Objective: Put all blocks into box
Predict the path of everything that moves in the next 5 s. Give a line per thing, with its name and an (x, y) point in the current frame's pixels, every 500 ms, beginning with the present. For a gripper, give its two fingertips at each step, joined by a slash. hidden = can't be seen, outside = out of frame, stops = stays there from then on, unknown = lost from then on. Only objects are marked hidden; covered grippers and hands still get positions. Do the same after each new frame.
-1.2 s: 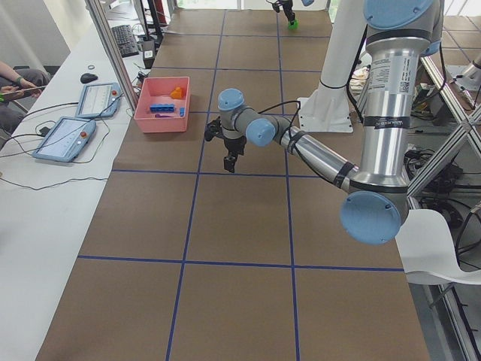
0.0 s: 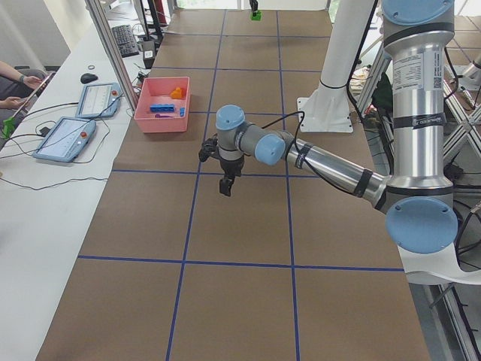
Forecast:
green block: (256, 16) (237, 20) (219, 24) (204, 35) (190, 52) (177, 70) (177, 82) (178, 95) (179, 104) stops
robot's left gripper: (228, 195)/(238, 177) (234, 236)/(245, 214) (242, 270)/(247, 241) (240, 265)/(244, 236) (241, 265)/(245, 235) (242, 265)/(246, 236) (242, 265)/(246, 236) (242, 266)/(246, 236) (242, 267)/(245, 237) (234, 264)/(239, 235) (232, 256)/(239, 229)
robot's right gripper: (255, 16)/(253, 14) (233, 9)/(232, 6) (215, 18)/(214, 15) (200, 36)/(200, 33) (182, 58)/(183, 54) (171, 75)/(172, 72) (173, 87)/(174, 84) (172, 85)/(175, 76) (181, 63)/(184, 54) (196, 38)/(197, 31) (219, 17)/(219, 11)

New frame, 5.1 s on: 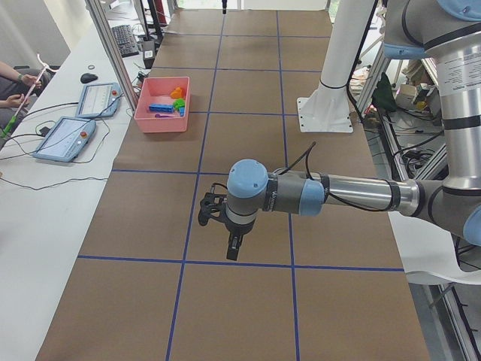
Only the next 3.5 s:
robot's left gripper: (232, 255)/(239, 228) (234, 255)/(240, 228) (235, 252)/(241, 225) (238, 249)/(244, 221) (239, 249)/(244, 222) (238, 248)/(244, 221) (240, 250)/(246, 223) (243, 251)/(248, 223)
robot's right gripper: (225, 14)/(224, 7) (243, 5)/outside (250, 1)/outside (250, 1)/outside (249, 3)/outside (248, 6)/outside stops

